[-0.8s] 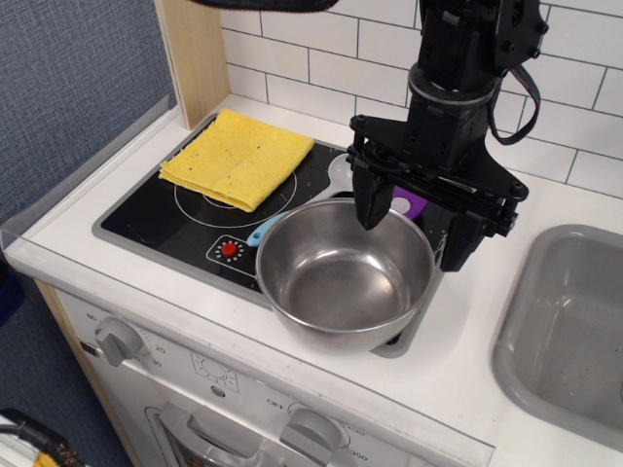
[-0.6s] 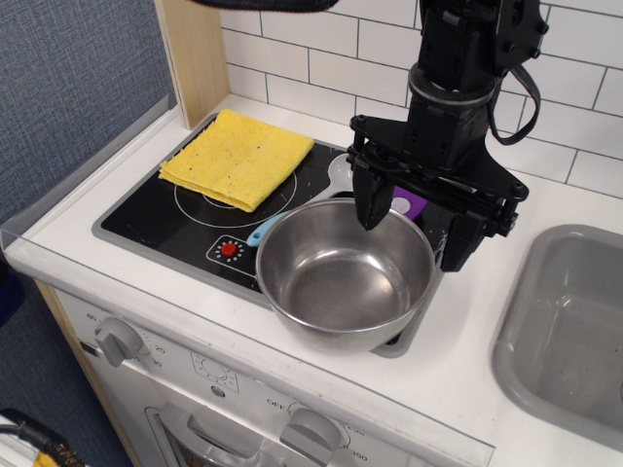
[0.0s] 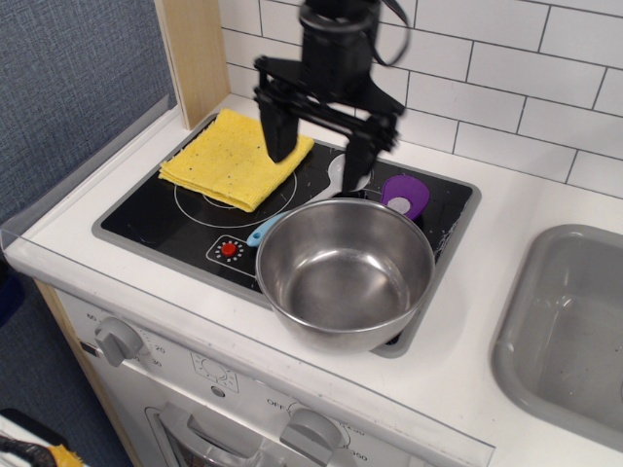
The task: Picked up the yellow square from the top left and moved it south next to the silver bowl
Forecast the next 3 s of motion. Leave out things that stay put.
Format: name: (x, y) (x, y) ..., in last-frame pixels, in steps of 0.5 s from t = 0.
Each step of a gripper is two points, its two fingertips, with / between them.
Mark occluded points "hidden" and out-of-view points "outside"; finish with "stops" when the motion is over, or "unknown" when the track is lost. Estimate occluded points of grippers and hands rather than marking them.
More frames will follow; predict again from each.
yellow folded cloth: (237, 160) (237, 160) (239, 157) (240, 164) (205, 211) (180, 246) (173, 258)
black robot gripper: (277, 161)/(349, 192) (223, 156)/(280, 178) (217, 153)/(265, 174) (220, 162)/(266, 183) (182, 212)/(230, 235) (153, 231)/(206, 257) (141, 218)/(202, 249)

